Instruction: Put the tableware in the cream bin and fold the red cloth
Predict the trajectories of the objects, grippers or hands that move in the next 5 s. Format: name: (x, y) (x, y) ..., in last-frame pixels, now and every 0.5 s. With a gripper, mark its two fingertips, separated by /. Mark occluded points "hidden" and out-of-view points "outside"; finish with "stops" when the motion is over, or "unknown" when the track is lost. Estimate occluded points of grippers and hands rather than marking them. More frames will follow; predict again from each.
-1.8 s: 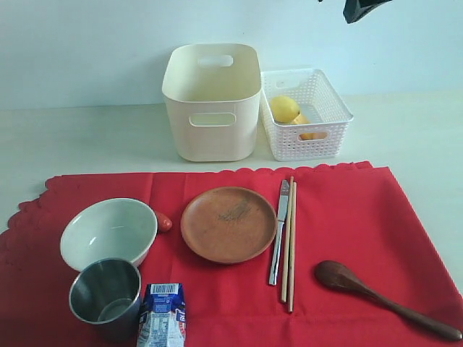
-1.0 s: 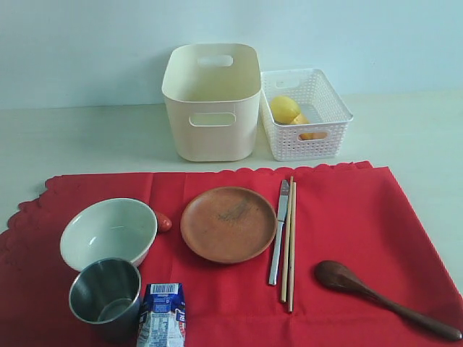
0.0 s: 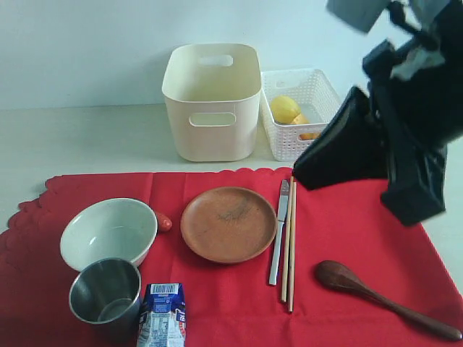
blue and white milk carton: (162, 318) (162, 318) (162, 318) hidden hidden hidden (218, 276) (284, 171) (333, 87) (319, 82) (319, 94)
robot's right gripper: (300, 175)/(300, 174) outside outside outside/(190, 338) outside outside (179, 286)/(230, 265) (250, 153)/(300, 146) (316, 86)/(356, 83) (305, 82)/(336, 78) (306, 111)/(332, 106)

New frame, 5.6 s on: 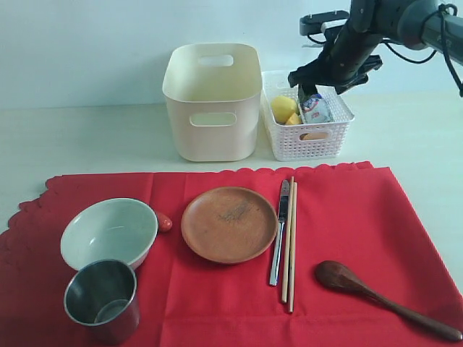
red sausage: (153, 219) (153, 219) (153, 219) (153, 219) (153, 219) (153, 219) (153, 219) (156, 196) (160, 168) (185, 112) (258, 54)
white bowl: (109, 236) (109, 236) (109, 236) (109, 236) (109, 236) (104, 238) (101, 240) stops
robot's right gripper: (302, 102)/(336, 95) (288, 59)/(322, 56) (255, 66)/(280, 65) (193, 129)/(213, 115) (168, 189)/(186, 168) (156, 218)/(174, 195) (154, 230)/(169, 210) (157, 226)/(167, 214) (169, 194)/(180, 183) (186, 120)/(201, 114) (270, 63)/(284, 63)

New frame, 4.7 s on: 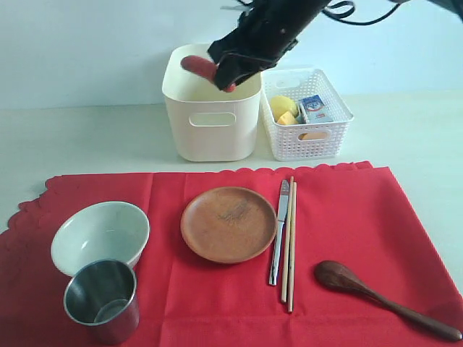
red sausage: (208, 73) (291, 40) (311, 82) (303, 104) (299, 118) stops
robot's right gripper: (219, 83)/(233, 80) (296, 51)/(311, 52) (313, 92)/(328, 91) (310, 119)/(324, 117) (298, 101)/(325, 101) (305, 56)/(334, 59) (325, 106)/(357, 107) (354, 126)/(390, 122) (356, 186)/(388, 163) (368, 301)/(391, 267) (362, 313)/(384, 282)

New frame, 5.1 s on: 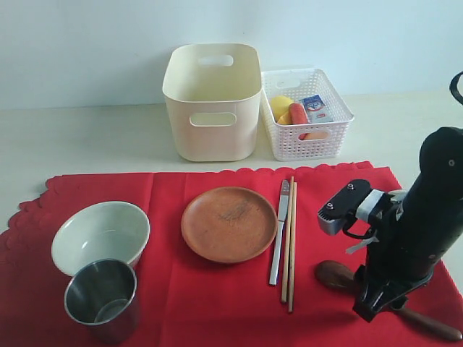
dark wooden spoon: (381, 298) (374, 283) (355, 216) (299, 101) (264, 69) (229, 38) (233, 35) (226, 62) (229, 92) (223, 129) (223, 133)
robot's right gripper: (362, 313)/(382, 284) (361, 287)/(366, 279) (341, 217)/(348, 211) (286, 99)/(294, 96) (255, 55)/(263, 53) (219, 34)/(226, 31) (221, 28)/(227, 25) (217, 55)/(222, 52) (222, 79)/(226, 75) (217, 87)/(236, 73) (213, 34)/(237, 24)

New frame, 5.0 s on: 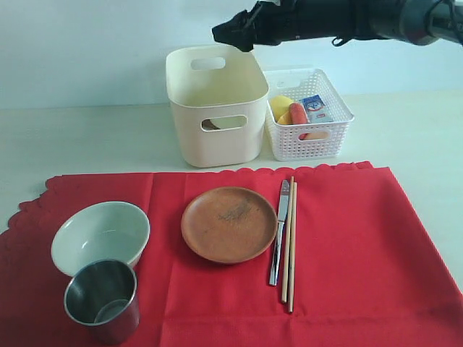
pair of wooden chopsticks: (289, 244) (289, 244) (289, 244) (289, 244) (289, 244) (289, 239) (289, 230) (284, 157) (272, 76) (259, 32) (230, 33)
brown round plate: (229, 224) (229, 224) (229, 224) (229, 224) (229, 224) (219, 228) (200, 235) (196, 236) stops
robot's right gripper: (213, 34)/(237, 24) (245, 38)/(271, 29) (262, 104)/(287, 100) (291, 222)/(321, 207) (276, 264)/(309, 247) (287, 266)/(305, 258) (293, 261)/(301, 257) (293, 193)/(303, 189) (287, 81)/(297, 77) (256, 15)/(264, 11) (230, 42)/(237, 38)

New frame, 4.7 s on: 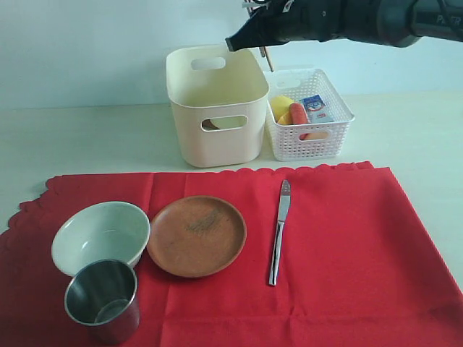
pair of wooden chopsticks: (255, 14) (214, 46) (217, 112) (218, 129) stops
robot's right gripper: (251, 27)/(258, 23) (215, 64)/(221, 60) (204, 83)/(227, 67) (230, 59)/(244, 49) (280, 56)/(280, 56) (305, 108)/(305, 108) (262, 162)/(262, 162) (240, 210)/(255, 204) (235, 220)/(250, 217) (227, 229)/(242, 228) (230, 226)/(234, 226)

